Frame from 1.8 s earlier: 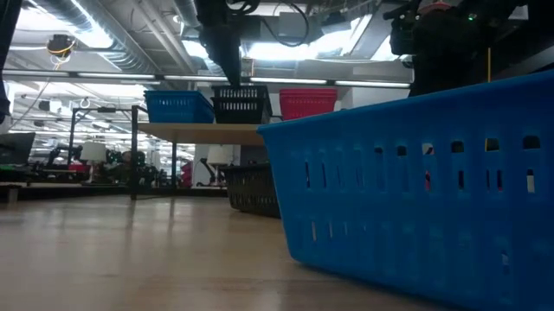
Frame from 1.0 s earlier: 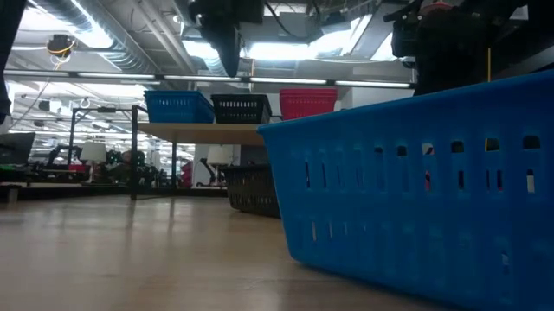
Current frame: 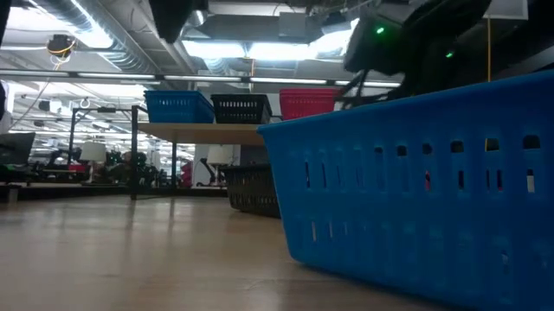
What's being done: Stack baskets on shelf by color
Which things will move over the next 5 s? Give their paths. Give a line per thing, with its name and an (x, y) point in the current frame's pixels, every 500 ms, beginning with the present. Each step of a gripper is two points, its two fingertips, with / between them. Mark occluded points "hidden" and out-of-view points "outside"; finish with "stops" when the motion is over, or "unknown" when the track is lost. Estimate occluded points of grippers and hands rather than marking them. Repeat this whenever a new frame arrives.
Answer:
black plastic basket: (268, 190) (231, 189) (227, 189) (227, 189) (227, 189) (227, 189) (227, 189) (227, 189) (227, 189) (235, 180) (243, 112)
robot's left gripper: (172, 45)/(167, 41) (146, 42)/(143, 38) (190, 67)/(187, 60) (220, 106)/(217, 102) (230, 135)/(229, 132) (230, 148)/(229, 145) (234, 149)/(233, 146) (229, 160)/(228, 156) (224, 194)/(224, 194) (225, 193)/(225, 193) (244, 110)/(244, 110)
robot's right gripper: (371, 212)/(374, 211) (283, 174)/(287, 176) (427, 167)/(425, 168) (524, 149)/(519, 149) outside outside outside outside outside outside/(552, 177) (552, 174)/(552, 176)

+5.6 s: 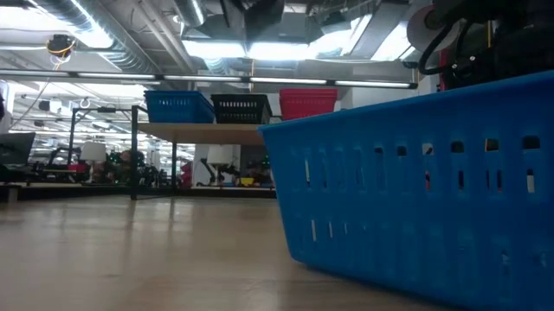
black plastic basket: (253, 12) (245, 42) (237, 73) (237, 84) (240, 98) (240, 98) (240, 103) stops
robot's left gripper: outside (246, 56)/(246, 56) (232, 78)/(232, 78) (228, 83)/(228, 83) (233, 78)/(233, 77) (240, 67)/(241, 68) (255, 90)/(255, 91) (260, 71)/(260, 73) (235, 91)/(234, 93) (230, 97)/(229, 99) (245, 68)/(243, 67)
robot's right gripper: (548, 171)/(547, 174) (547, 171)/(546, 174) (522, 168)/(523, 172) (517, 166)/(517, 171) (517, 166)/(518, 171) (517, 166)/(518, 171) (517, 166)/(518, 171) (516, 166)/(517, 171) (504, 166)/(506, 171) (503, 166)/(504, 170) (499, 164)/(499, 169)

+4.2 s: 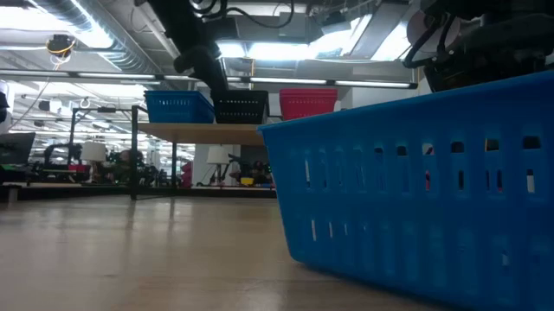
blue plastic basket: (424, 194) (424, 194) (424, 194) (424, 194) (424, 194) (363, 191) (239, 187) (225, 186) (191, 186) (183, 186) (183, 186)
robot's left gripper: (229, 97)/(228, 99) (231, 96)/(230, 98) (209, 61)/(204, 60) (137, 63)/(130, 59) (124, 44)/(115, 36) (126, 42)/(117, 34) (125, 44)/(116, 36) (126, 60)/(116, 53) (131, 69)/(122, 63) (141, 88)/(132, 84) (153, 83)/(146, 79)
robot's right gripper: (503, 166)/(504, 170) (503, 166)/(504, 170) (459, 151)/(459, 157) outside (512, 46)/(490, 80) (330, 222)/(330, 221) (242, 111)/(248, 111) (295, 162)/(302, 159) (228, 164)/(236, 165) (346, 125)/(348, 123) (436, 154)/(438, 155)

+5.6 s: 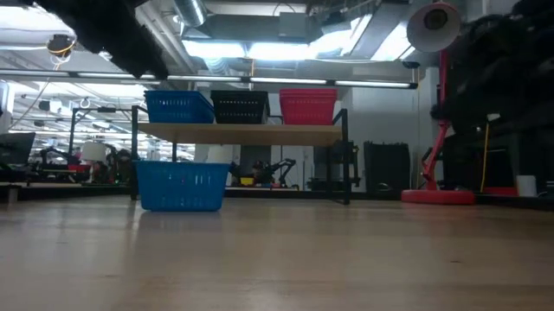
blue plastic basket: (183, 186) (183, 186) (183, 186) (183, 186) (179, 172) (176, 133) (179, 30) (180, 69) (179, 85) stops
robot's left gripper: (168, 72)/(162, 66) (195, 107)/(194, 104) (188, 139)/(185, 134) (184, 141)/(181, 135) (171, 189)/(168, 190) (178, 137)/(178, 137) (178, 38)/(178, 38) (171, 73)/(171, 73) (169, 92)/(169, 92) stops
robot's right gripper: (436, 120)/(429, 125) (445, 92)/(437, 95) (446, 102)/(438, 106) (446, 104)/(439, 108) (446, 105)/(439, 109) (447, 113)/(440, 116) stops

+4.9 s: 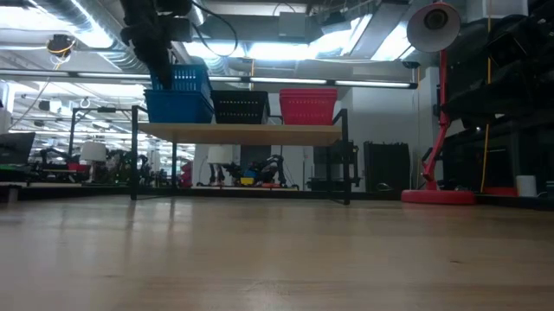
blue plastic basket: (181, 84) (178, 95) (177, 102) stops
robot's left gripper: (171, 90)/(171, 90) (167, 93)/(165, 92) (177, 57)/(176, 56) (193, 69)/(193, 72) (197, 93)/(197, 96) (192, 80)/(192, 81) (237, 63)/(237, 63) (226, 79)/(226, 80) (213, 85)/(212, 86) (214, 88)/(213, 89) (220, 74)/(219, 74)

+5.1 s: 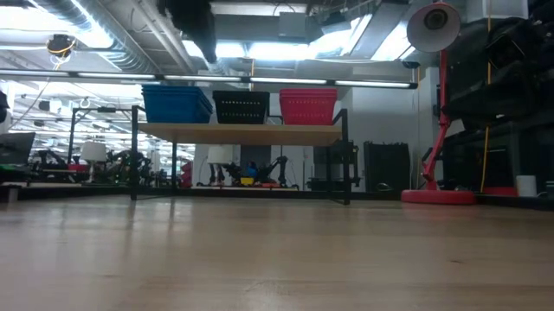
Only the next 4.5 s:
robot's left gripper: (218, 64)/(217, 64) (154, 36)/(150, 32) (136, 47)/(129, 41) (134, 56)/(127, 51) stops
robot's right gripper: (448, 115)/(441, 119) (448, 114)/(441, 118) (447, 112)/(440, 116) (447, 109)/(440, 114) (450, 106)/(442, 109) (463, 88)/(452, 93) (467, 30)/(457, 36) (457, 63)/(448, 67) stops

